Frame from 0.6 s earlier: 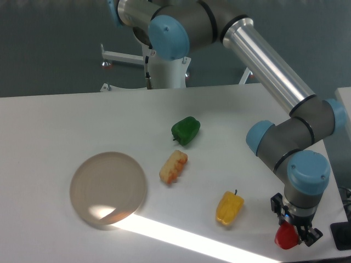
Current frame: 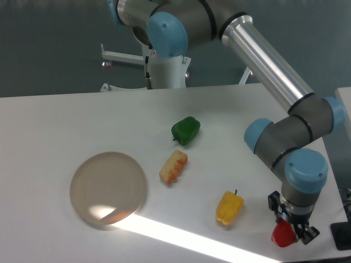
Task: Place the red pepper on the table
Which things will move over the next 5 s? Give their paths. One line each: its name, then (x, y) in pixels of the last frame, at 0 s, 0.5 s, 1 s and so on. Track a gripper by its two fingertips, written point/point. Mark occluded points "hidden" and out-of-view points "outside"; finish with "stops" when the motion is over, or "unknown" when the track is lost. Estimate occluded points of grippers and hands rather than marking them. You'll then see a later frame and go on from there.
red pepper: (284, 233) (271, 200) (259, 167) (249, 151) (242, 146) (236, 141) (234, 142) (233, 142) (233, 142) stops
gripper: (296, 238)/(281, 222) (277, 208)/(263, 192) (269, 167)/(256, 152) (252, 151)/(241, 137) (248, 147)/(237, 133) (245, 146)/(234, 132) (243, 146)/(232, 132) (242, 147)/(231, 133) stops

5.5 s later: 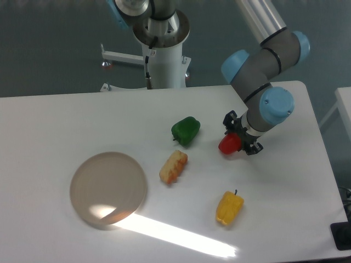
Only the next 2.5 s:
gripper: (240, 148)/(228, 134) (240, 149)/(228, 133) (240, 149)/(227, 132) (242, 150)/(227, 130) (257, 149)/(238, 127) (272, 154)/(252, 132)

